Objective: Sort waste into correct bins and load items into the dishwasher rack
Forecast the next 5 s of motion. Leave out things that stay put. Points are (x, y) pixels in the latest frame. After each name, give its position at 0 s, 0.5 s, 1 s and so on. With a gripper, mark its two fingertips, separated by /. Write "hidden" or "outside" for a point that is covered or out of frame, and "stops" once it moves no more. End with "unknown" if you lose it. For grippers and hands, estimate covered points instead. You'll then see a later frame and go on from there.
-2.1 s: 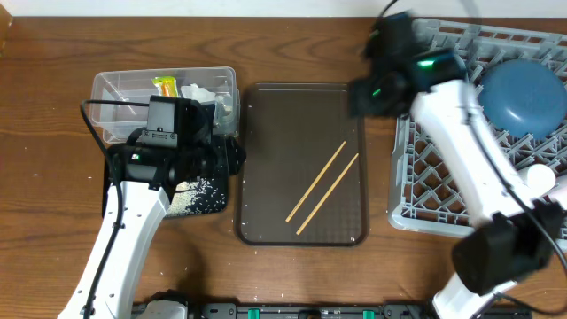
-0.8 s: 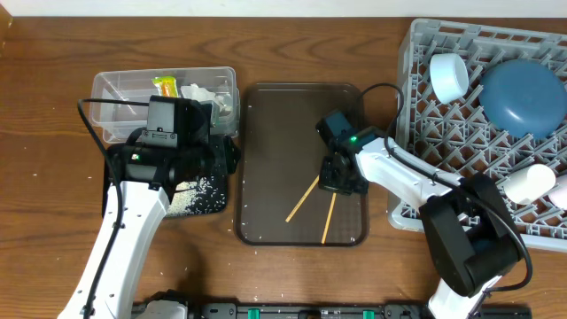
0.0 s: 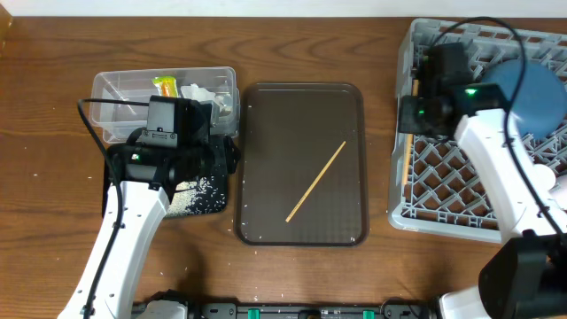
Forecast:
wooden chopstick: (410, 132) (417, 138) (410, 151) stops
wooden chopstick: (315, 182) (315, 182) (315, 182) (315, 182) (315, 181) (347, 147) (408, 105) (414, 137) (408, 146) stops
left gripper: (211, 111)/(232, 147) (211, 111)/(232, 147) (211, 111)/(232, 147) (211, 111)/(232, 147) (211, 111)/(232, 147) (211, 111)/(232, 147) (211, 111)/(232, 147) (210, 111)/(233, 147) (199, 113)/(225, 149) (161, 138)/(198, 161) (131, 181)/(186, 187)
right gripper: (408, 121)/(415, 121) (415, 125)/(423, 125) (400, 109)/(422, 110) (321, 144)/(344, 145) (311, 171)/(327, 171) (343, 141)/(351, 141) (404, 98)/(411, 98) (413, 124)/(423, 124) (421, 117)/(438, 120) (441, 107)/(453, 121) (444, 144)/(438, 176)

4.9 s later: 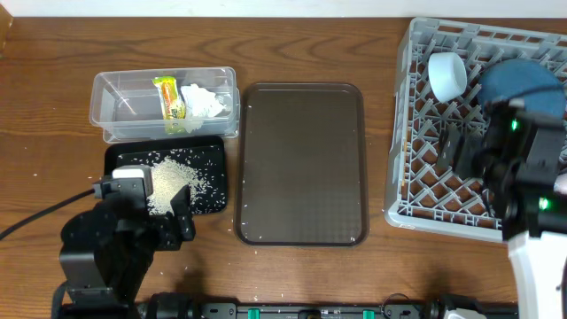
left gripper: (131, 181)/(186, 186) (129, 183)/(185, 188) (129, 183)/(185, 188) (129, 183)/(186, 188) (129, 183)/(186, 188) (129, 184)/(186, 189) (129, 188)/(186, 193) (138, 185)/(191, 186) (144, 183)/(194, 180) stops
right gripper: (447, 133)/(441, 165) (436, 175)/(431, 206) (439, 168)/(433, 200) (421, 172)/(476, 168) (415, 178)/(469, 175) (412, 182)/(465, 179) stops

